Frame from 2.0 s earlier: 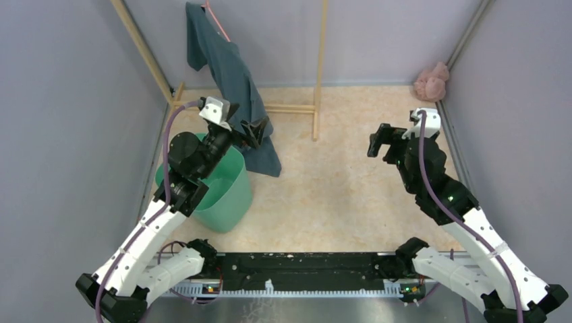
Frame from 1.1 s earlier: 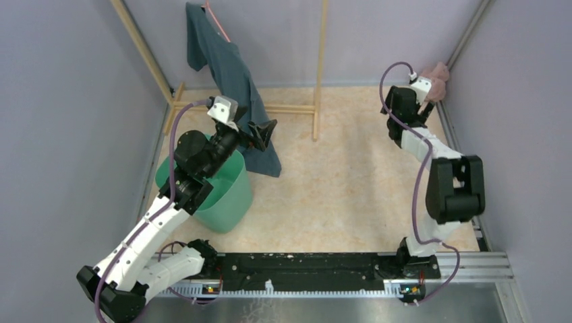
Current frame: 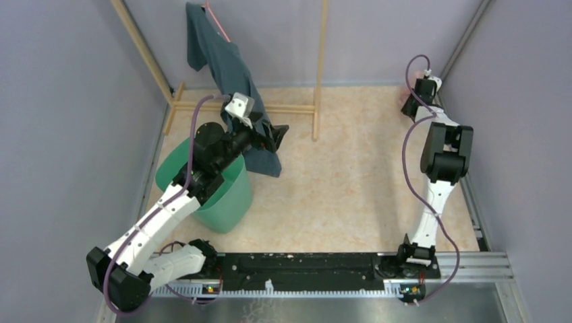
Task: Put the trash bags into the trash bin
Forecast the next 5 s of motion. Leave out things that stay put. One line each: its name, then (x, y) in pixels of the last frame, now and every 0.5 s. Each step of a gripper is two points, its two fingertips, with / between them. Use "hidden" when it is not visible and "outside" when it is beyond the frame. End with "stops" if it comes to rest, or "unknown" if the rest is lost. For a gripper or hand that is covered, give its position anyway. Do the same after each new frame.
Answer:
pink plastic trash bag: (417, 89) (329, 166) (330, 188) (323, 192) (323, 176) (298, 157) (314, 173) (310, 173) (332, 167) (335, 176) (338, 184)
robot's left gripper: (263, 113)/(287, 125) (290, 128)/(309, 139) (311, 156)/(329, 164) (313, 165)/(328, 171) (308, 148)/(308, 148) (308, 137)/(308, 137) (313, 145)/(313, 145) (317, 149)/(317, 149) (306, 139)/(325, 152) (301, 148)/(322, 158) (304, 155)/(325, 164)
robot's right gripper: (406, 110)/(406, 110) (344, 181)/(344, 181) (345, 196)/(345, 196) (340, 204)/(340, 204) (349, 193)/(355, 194) (337, 166)/(353, 165) (313, 171)/(325, 164) (313, 163)/(318, 162) (363, 171)/(363, 171) (365, 204)/(365, 204) (372, 209)/(372, 209)

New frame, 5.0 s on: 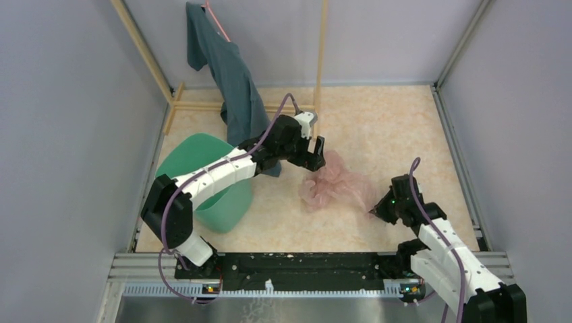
pink plastic trash bag: (338, 185) (336, 181) (321, 170) (312, 153) (314, 161) (319, 164) (337, 167) (347, 167) (346, 175) (341, 174) (327, 171)
robot's left gripper: (303, 154)/(324, 163) (309, 163)/(329, 171) (309, 152)/(309, 152) (296, 128)/(296, 128) (303, 137)/(303, 137) (312, 145)/(312, 145) (304, 142)/(323, 154) (301, 155)/(321, 162) (309, 165)/(321, 170) (310, 161)/(310, 161) (292, 128)/(292, 128)
robot's right gripper: (372, 210)/(372, 210) (370, 197)/(370, 197) (356, 200)/(356, 200) (351, 194)/(357, 195) (329, 156)/(351, 151) (315, 145)/(325, 144) (345, 156)/(345, 156) (355, 156)/(355, 156) (352, 163)/(352, 163) (355, 170)/(355, 170) (353, 179)/(356, 181)

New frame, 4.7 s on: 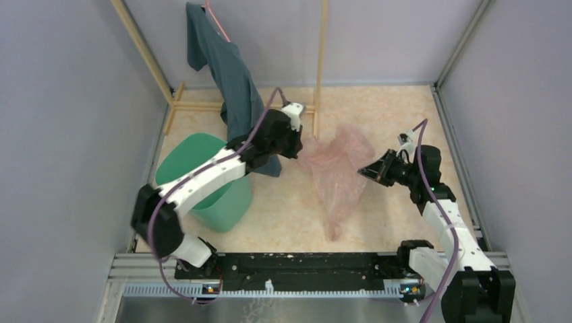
pink plastic trash bag: (339, 172) (319, 170) (299, 168) (295, 165) (294, 162) (299, 169) (312, 173) (320, 171) (334, 161) (353, 159) (366, 165)
robot's left gripper: (302, 146)/(302, 146) (296, 128)/(296, 128) (299, 130)/(299, 130) (301, 133)/(301, 133) (277, 128)/(277, 128) (307, 143)/(307, 143) (317, 153)/(317, 153) (320, 156)/(320, 156) (322, 155)/(327, 165) (308, 139)/(326, 158) (300, 155)/(323, 166)
robot's right gripper: (359, 170)/(359, 170) (352, 171)/(367, 175) (338, 159)/(359, 156) (330, 168)/(331, 168) (334, 172)/(334, 172) (340, 155)/(364, 156) (333, 126)/(345, 139) (318, 139)/(326, 161) (325, 146)/(325, 146) (359, 162)/(359, 162) (376, 187)/(376, 187)

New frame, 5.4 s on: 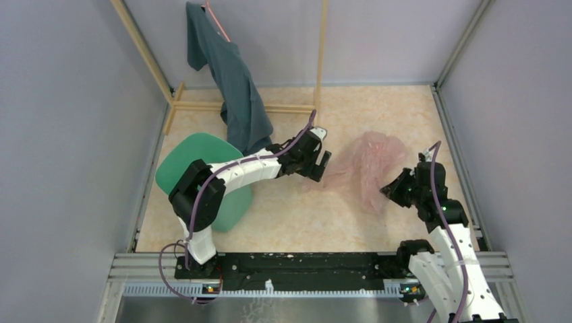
pink plastic trash bag: (367, 166) (367, 167) (365, 170) (348, 122) (334, 69) (339, 84) (334, 134) (324, 92) (329, 124) (329, 93) (334, 102)
robot's left gripper: (299, 166)/(320, 175) (304, 181)/(323, 190) (303, 190)/(307, 191) (322, 112)/(322, 112) (302, 134)/(302, 134) (303, 97)/(303, 97) (291, 168)/(291, 168) (272, 124)/(272, 124) (288, 102)/(288, 102) (265, 145)/(265, 145) (273, 107)/(273, 107)
robot's right gripper: (382, 189)/(382, 189) (381, 191)/(381, 191) (380, 195)/(380, 195) (371, 136)/(371, 136) (350, 151)/(350, 151) (378, 73)/(378, 73) (350, 182)/(350, 182) (375, 123)/(375, 123) (374, 83)/(374, 83) (381, 139)/(381, 139) (397, 88)/(397, 88)

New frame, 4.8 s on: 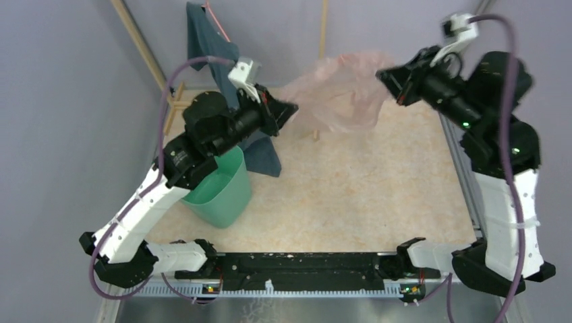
pink plastic trash bag: (338, 93) (329, 116) (314, 116) (318, 108) (318, 130) (314, 183) (323, 191) (322, 190) (319, 187) (343, 186) (368, 184)
robot's left gripper: (295, 105)/(295, 105) (278, 132)/(278, 132) (272, 112)/(272, 112) (285, 123)/(285, 123) (288, 126)/(288, 126) (329, 155)/(329, 155) (331, 156)/(331, 156) (334, 156)/(334, 156) (285, 144)/(308, 141) (230, 155)/(260, 151) (241, 167)/(252, 168)
robot's right gripper: (378, 71)/(378, 71) (366, 130)/(366, 130) (375, 98)/(375, 98) (351, 137)/(351, 137) (368, 127)/(368, 127) (335, 154)/(336, 154) (322, 171)/(331, 158) (308, 165)/(327, 151) (315, 157)/(315, 157) (354, 145)/(354, 145) (368, 156)/(368, 156)

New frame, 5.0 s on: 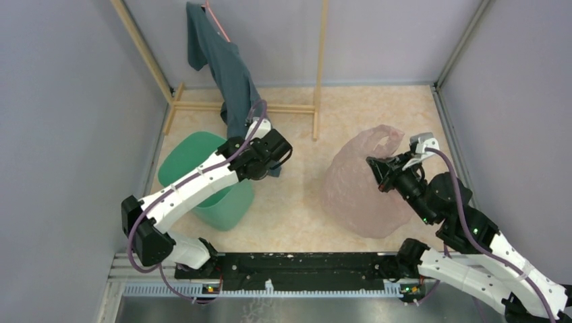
pink plastic trash bag: (368, 184) (369, 179) (385, 173) (367, 125) (283, 87) (292, 133) (307, 128) (299, 131) (285, 143) (282, 153) (284, 154)
green trash bin: (207, 180) (250, 171) (277, 165) (284, 163) stops
robot's left gripper: (242, 166)/(252, 168) (282, 169)/(292, 172) (321, 174)/(330, 182) (294, 155)/(315, 177) (224, 155)/(249, 167) (219, 139)/(248, 144) (272, 127)/(296, 130) (265, 137)/(291, 142) (216, 143)/(246, 145) (217, 153)/(247, 154) (235, 163)/(260, 165)
robot's right gripper: (368, 156)/(368, 156) (373, 154)/(373, 154) (396, 143)/(396, 143) (369, 95)/(369, 95) (270, 76)/(270, 76) (321, 103)/(321, 103) (331, 94)/(331, 94) (302, 92)/(302, 92) (272, 120)/(272, 120) (268, 149)/(268, 149) (271, 159)/(271, 159)

